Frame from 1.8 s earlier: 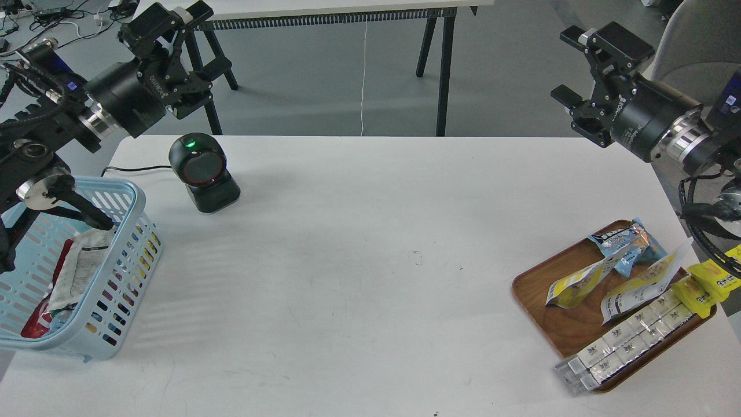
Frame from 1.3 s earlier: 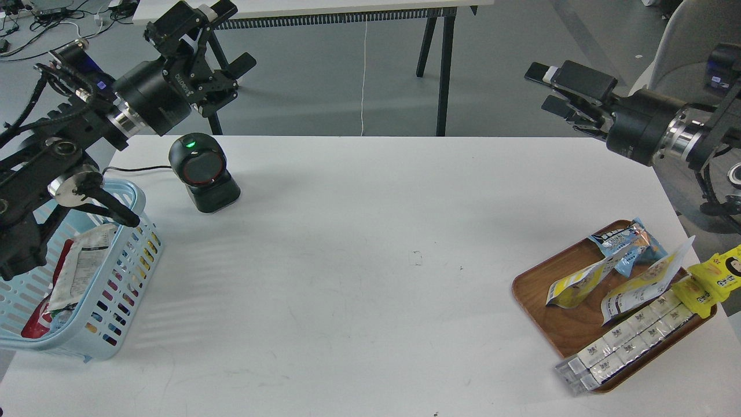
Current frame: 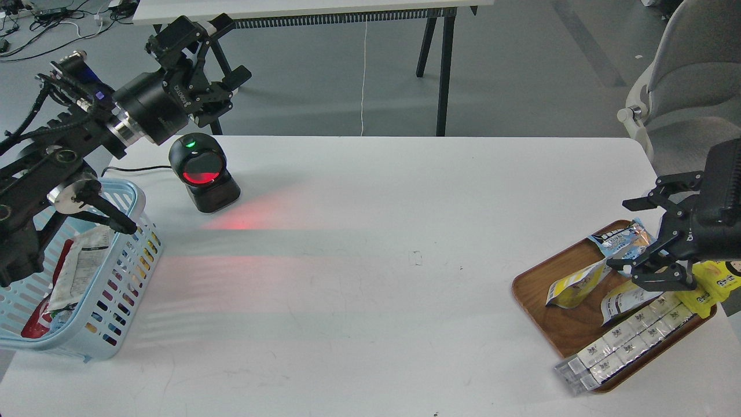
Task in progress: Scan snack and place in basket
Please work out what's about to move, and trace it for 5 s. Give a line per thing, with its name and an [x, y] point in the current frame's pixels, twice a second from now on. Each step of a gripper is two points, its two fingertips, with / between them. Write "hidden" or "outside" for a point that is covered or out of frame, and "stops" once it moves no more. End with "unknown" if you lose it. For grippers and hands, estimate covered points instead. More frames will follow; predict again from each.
yellow and white snack pouch: [586, 279] [586, 279] [586, 279] [585, 279] [579, 274] [572, 266] [565, 261] [529, 234] [494, 208] [450, 226] [406, 259]
robot's right gripper: [616, 266]/[631, 213] [623, 286]/[638, 233] [629, 281]/[644, 231] [609, 269]/[621, 219] [595, 272]/[602, 237] [573, 265]/[576, 247] [573, 251]/[573, 251] [563, 239]/[563, 239] [509, 201]/[509, 201] [401, 227]/[401, 227] [360, 270]/[360, 265]

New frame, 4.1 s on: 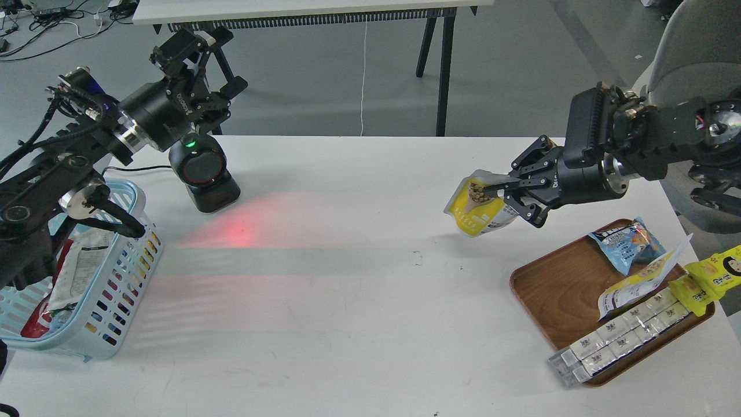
yellow and white snack pouch: [482, 203] [438, 235] [394, 268] [361, 292] stops
robot's left gripper: [236, 45]/[247, 89] [240, 42]/[251, 87] [239, 42]/[250, 87] [238, 42]/[250, 87] [232, 36]/[245, 82] [222, 36]/[235, 82] [257, 10]/[267, 57] outside [401, 202]/[376, 166] [371, 268]/[351, 230] [367, 284]/[351, 257]
robot's right gripper: [483, 191]/[483, 191] [380, 249]/[380, 248] [361, 273]/[360, 268] [360, 299]/[355, 243] [303, 194]/[322, 145] [387, 54]/[420, 38] outside outside outside outside/[622, 14] outside/[618, 24]

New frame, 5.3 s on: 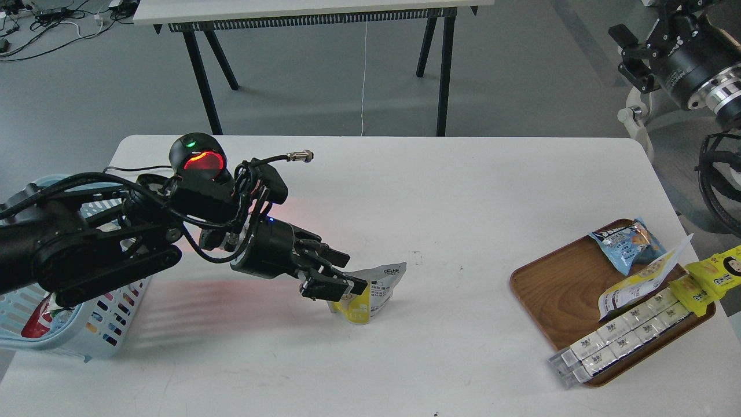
yellow and white snack pouch: [361, 292] [353, 268] [344, 243] [318, 189] [280, 162] [239, 152] [193, 143] [121, 136] [49, 128] [31, 175] [41, 230]
robot's left gripper: [360, 282]/[352, 271] [353, 283]/[353, 283] [342, 248]/[342, 248] [304, 168]/[304, 168] [271, 149]/[271, 149] [220, 138]/[220, 138] [193, 131]/[193, 131] [67, 62]/[67, 62] [7, 113]/[7, 113] outside [19, 217]/[18, 217]

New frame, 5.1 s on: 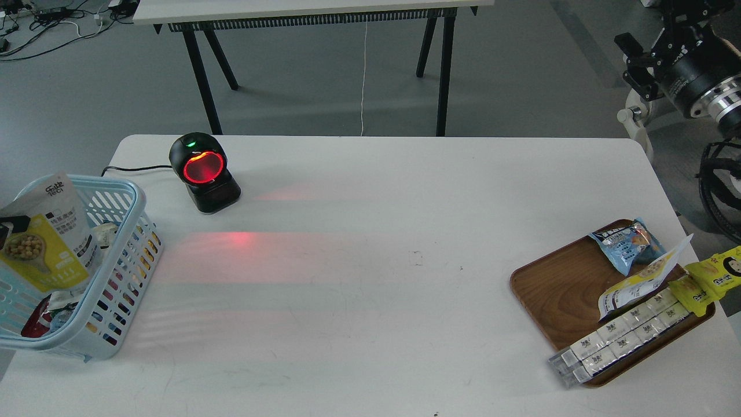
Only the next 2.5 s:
yellow and white snack pouch: [44, 237] [47, 258] stops
robot's left gripper: [29, 226]/[28, 225] [41, 233]/[20, 220] [80, 178]/[32, 153] [181, 24]/[160, 44] outside/[229, 11] [244, 33]/[251, 81]
robot's right gripper: outside/[623, 36] outside/[624, 36] outside/[615, 40] outside/[583, 24] outside/[569, 41] [549, 46]/[529, 95]

